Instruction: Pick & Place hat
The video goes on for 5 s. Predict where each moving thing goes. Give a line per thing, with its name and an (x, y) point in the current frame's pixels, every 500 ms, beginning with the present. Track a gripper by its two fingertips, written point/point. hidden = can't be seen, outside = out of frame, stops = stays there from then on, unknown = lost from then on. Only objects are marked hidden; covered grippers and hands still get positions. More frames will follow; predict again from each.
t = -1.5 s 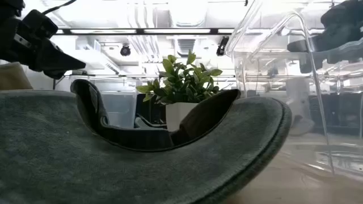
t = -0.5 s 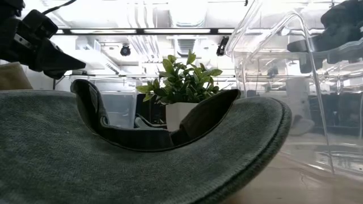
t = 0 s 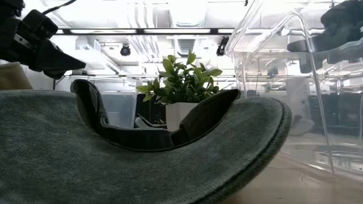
robot's right gripper: (268, 47)/(268, 47) (268, 36)/(268, 36) (265, 30)/(265, 30) (262, 23)/(261, 26) (250, 1)/(248, 15) (246, 25)/(252, 33) (268, 54)/(278, 55) (288, 86)/(299, 87) (291, 104)/(302, 105) (293, 109)/(304, 110) (290, 113)/(300, 115)

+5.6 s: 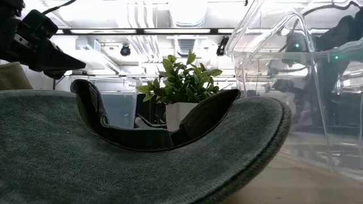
brown cap: hidden (275, 111) (254, 80) (234, 49) (227, 15) (221, 8) (213, 4) (228, 10) (250, 20) (278, 36) (315, 91)
clear plastic bin: (303, 85) (303, 85) (303, 85) (303, 85) (303, 85) (303, 85) (303, 85) (303, 85) (304, 85) (308, 84) (312, 83)
robot's right gripper: (279, 114)/(280, 114) (273, 95)/(273, 95) (259, 64)/(259, 64) (253, 36)/(253, 36) (261, 3)/(261, 3) outside outside outside outside outside outside

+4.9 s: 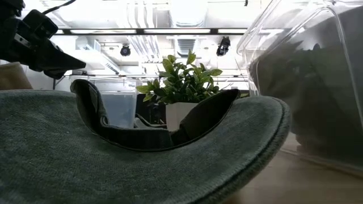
robot's left gripper: (81, 66)/(81, 66) (81, 67)/(81, 67) (84, 68)/(84, 68) (87, 43)/(87, 43) (87, 29)/(87, 29) (87, 20)/(87, 20) (83, 8)/(83, 8) outside stops
robot's right gripper: outside outside (199, 9)/(208, 14) (198, 21)/(205, 24) (204, 33)/(210, 35) (214, 54)/(219, 55) (204, 59)/(207, 60) (207, 68)/(210, 70) (227, 68)/(229, 69) (248, 65)/(251, 66) (223, 79)/(236, 87)

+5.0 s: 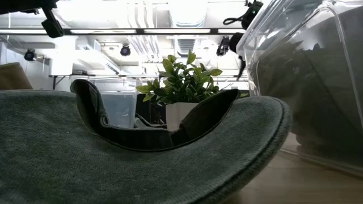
beige visor: hidden hidden hidden hidden hidden hidden hidden hidden (191, 47) (150, 40) (117, 53)
robot's right gripper: (223, 79)/(236, 87) (217, 99)/(232, 105) (211, 109)/(225, 114) (220, 113)/(233, 117) (220, 115)/(228, 117) (224, 112)/(224, 112) (232, 88)/(232, 88) (222, 60)/(222, 60) (200, 42)/(200, 42) (163, 38)/(163, 38) (135, 51)/(135, 51)

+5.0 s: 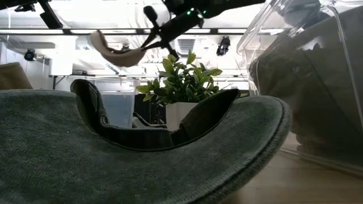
beige visor: (117, 53) (112, 66) (115, 81) (118, 96) (121, 111) stops
robot's left gripper: outside outside outside outside outside outside (90, 5)/outside outside (34, 8)/outside (34, 7)/outside outside
robot's right gripper: (135, 51)/(135, 51) (133, 59)/(133, 60) (132, 62)/(133, 63) (125, 51)/(131, 61) (125, 16)/(131, 30) outside outside outside/(206, 5) (205, 3)/(209, 12) (204, 6)/(210, 16) (203, 11)/(209, 20)

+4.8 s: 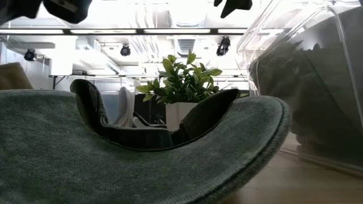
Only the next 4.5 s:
tan cap: (12, 85) (12, 85) hidden hidden hidden (36, 26) (50, 22) (65, 18) (65, 17) (60, 9)
robot's left gripper: outside outside outside outside (35, 0)/outside outside outside outside outside outside
robot's right gripper: (204, 11)/(210, 20) (202, 11)/(208, 20) (202, 10)/(208, 20) (202, 1)/(206, 14) outside/(207, 0) outside outside outside outside outside

